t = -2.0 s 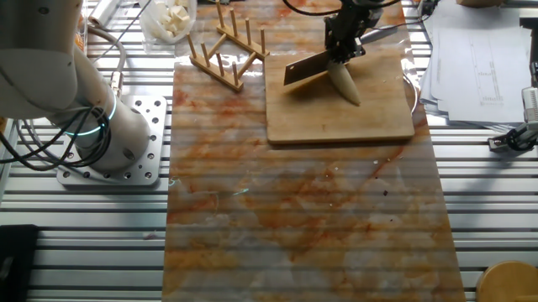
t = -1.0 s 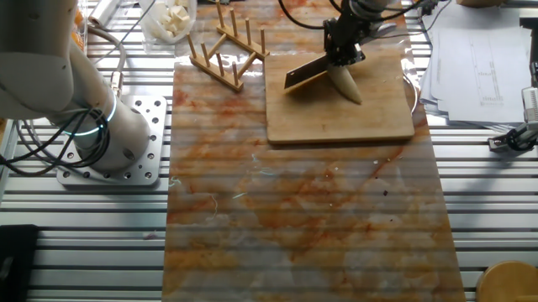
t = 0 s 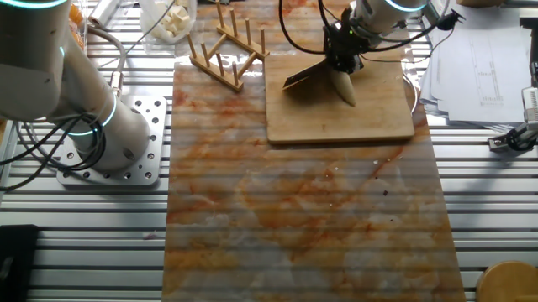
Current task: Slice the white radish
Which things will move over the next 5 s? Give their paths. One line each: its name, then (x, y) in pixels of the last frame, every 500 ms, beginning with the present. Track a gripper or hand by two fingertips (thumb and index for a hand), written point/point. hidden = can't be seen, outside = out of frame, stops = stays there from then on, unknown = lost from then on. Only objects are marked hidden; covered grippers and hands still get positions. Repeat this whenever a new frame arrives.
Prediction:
steel cleaver: (330, 60) (335, 57) (339, 53) (344, 49) (348, 48) (352, 47) (353, 47) (350, 50) (343, 55) (339, 55) (336, 52)
gripper: (326, 68)/(326, 68) (327, 65)/(327, 65) (333, 58)/(333, 58) (337, 58)/(337, 58) (347, 55)/(347, 56) (346, 56)/(346, 56) (344, 56)/(344, 56) (341, 59)/(341, 59) (337, 63)/(337, 64) (327, 72)/(327, 73) (325, 72)/(325, 73)

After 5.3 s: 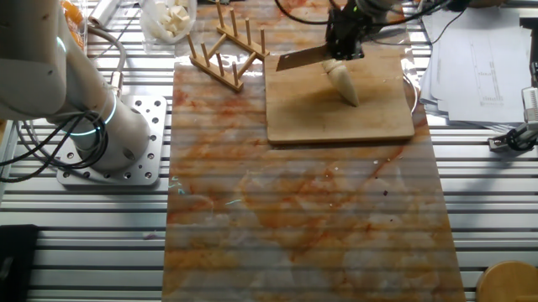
steel cleaver: (334, 50) (345, 52) (348, 55) (344, 59) (341, 64) (331, 66) (327, 66) (328, 66) (330, 65) stops
gripper: (326, 61)/(326, 61) (339, 60)/(340, 60) (342, 63)/(342, 64) (343, 66)/(343, 66) (340, 69)/(341, 69) (320, 76)/(320, 77) (321, 76)/(321, 76) (323, 75)/(323, 75) stops

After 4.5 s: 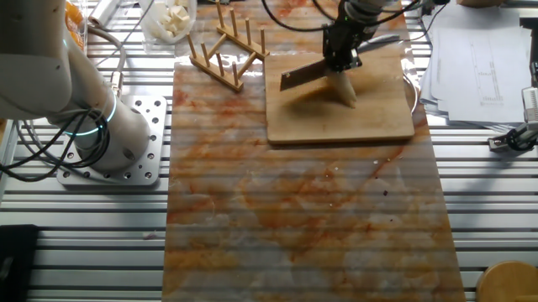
steel cleaver: (332, 65) (334, 66) (330, 67) (333, 63) (340, 58) (348, 52) (349, 51) (347, 53) (346, 55) (340, 60) (337, 62)
gripper: (327, 76)/(327, 76) (327, 76)/(327, 77) (325, 77)/(325, 77) (325, 74)/(325, 75) (334, 66)/(334, 67) (342, 62)/(342, 62) (344, 61)/(344, 61) (344, 61)/(344, 61) (338, 66)/(338, 66) (331, 71)/(331, 71) (330, 73)/(330, 73)

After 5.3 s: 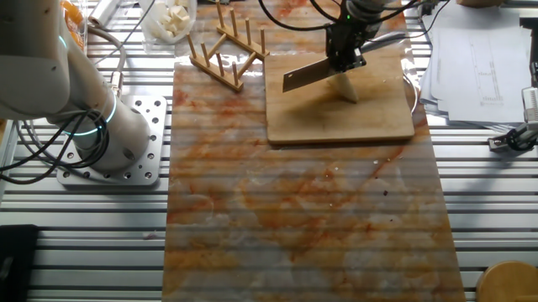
steel cleaver: (336, 63) (327, 68) (321, 71) (327, 64) (333, 57) (339, 55) (344, 55) (347, 51) (350, 48) stops
human hand: outside outside outside outside outside outside outside outside (349, 46)/(359, 59) (347, 59)/(358, 73) (337, 56)/(334, 62)
gripper: (330, 73)/(330, 74) (329, 76)/(329, 76) (312, 84)/(312, 84) (313, 82)/(313, 82) (323, 70)/(323, 71) (334, 68)/(335, 68) (339, 63)/(339, 63) (344, 58)/(344, 59) stops

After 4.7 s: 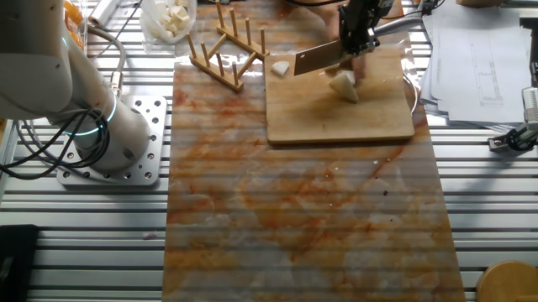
steel cleaver: (351, 46) (351, 47) (351, 50) (350, 57) (348, 62) (346, 66) (342, 68) (338, 75) (339, 79) (345, 77) (349, 78)
white radish slice: (281, 68) (281, 68) (283, 68) (297, 65) (302, 65) stops
white radish slice: (347, 76) (334, 70) (333, 69) (327, 61) stops
white radish slice: (330, 66) hidden (314, 55) stops
human hand: (346, 67)/(358, 83) (334, 52)/(324, 55) (327, 53)/(318, 57) (308, 55)/(300, 64) outside outside outside outside outside outside outside
gripper: (343, 58)/(343, 59) (343, 58)/(343, 58) (343, 60)/(343, 60) (343, 69)/(343, 69) (343, 73)/(343, 73) (340, 76)/(340, 77) (336, 78)/(336, 79) (332, 85)/(332, 86) (332, 90)/(332, 90) (331, 84)/(331, 84) (343, 88)/(344, 89)

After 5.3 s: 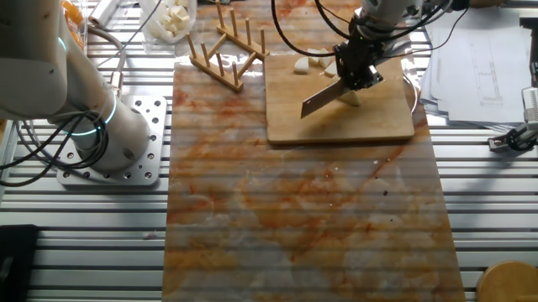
steel cleaver: (350, 80) (348, 78) (343, 82) (341, 84) (344, 83) (349, 82) (349, 86) (346, 91) (344, 90) (348, 89) (352, 89)
gripper: (344, 91)/(344, 91) (342, 89)/(343, 89) (338, 92)/(338, 92) (335, 97)/(335, 97) (337, 87)/(337, 87) (348, 93)/(348, 93) (345, 94)/(346, 94) (341, 101)/(341, 101) (339, 100)/(339, 100) (343, 95)/(343, 95) (347, 100)/(347, 100)

